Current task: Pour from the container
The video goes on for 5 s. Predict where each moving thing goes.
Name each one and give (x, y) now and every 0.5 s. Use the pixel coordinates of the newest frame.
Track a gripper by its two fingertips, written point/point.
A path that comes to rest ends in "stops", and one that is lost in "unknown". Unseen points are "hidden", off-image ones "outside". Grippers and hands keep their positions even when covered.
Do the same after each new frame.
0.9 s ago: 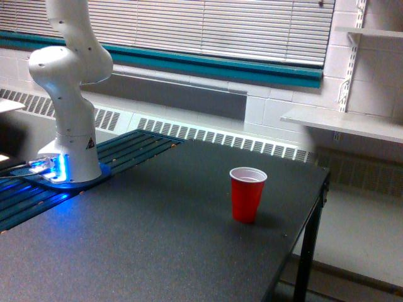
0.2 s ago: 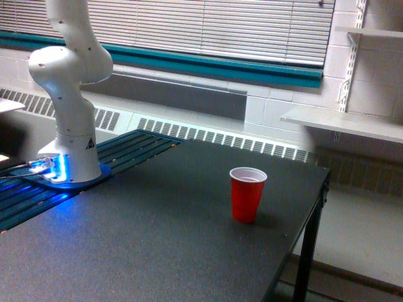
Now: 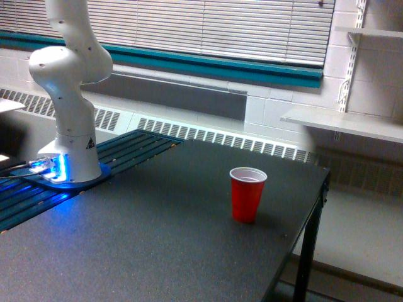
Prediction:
clear plastic cup: hidden (295, 20) (277, 56) (254, 96) (244, 116) (236, 129) (228, 139) (224, 146) (222, 149) stops
small red and white pieces: hidden (278, 35) (259, 70) (237, 107) (228, 125) (221, 137) (213, 145) (210, 151) (210, 154) stops
gripper: outside (295, 15)/(296, 16) (274, 64)/(275, 64) (249, 104)/(250, 104) (239, 125)/(240, 125) (233, 134)/(234, 133) (225, 143)/(226, 142) (220, 151)/(221, 150) (222, 151)/(223, 150) (220, 153)/(220, 152) (219, 153)/(219, 152)

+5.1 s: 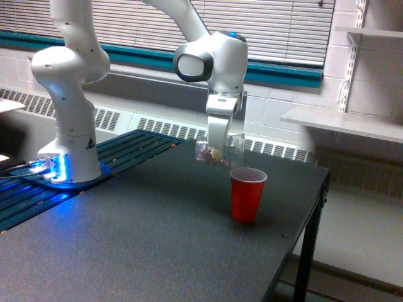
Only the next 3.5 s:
small red and white pieces: (212, 155) (213, 155) (229, 162) (226, 162) (224, 161) (225, 162) hidden hidden
gripper: (219, 153)/(219, 152) (218, 153)/(219, 152) (220, 153)/(220, 152) (217, 153)/(217, 152) (217, 152)/(217, 151) (216, 151)/(216, 150) (218, 149)/(218, 148) (221, 145)/(221, 144)

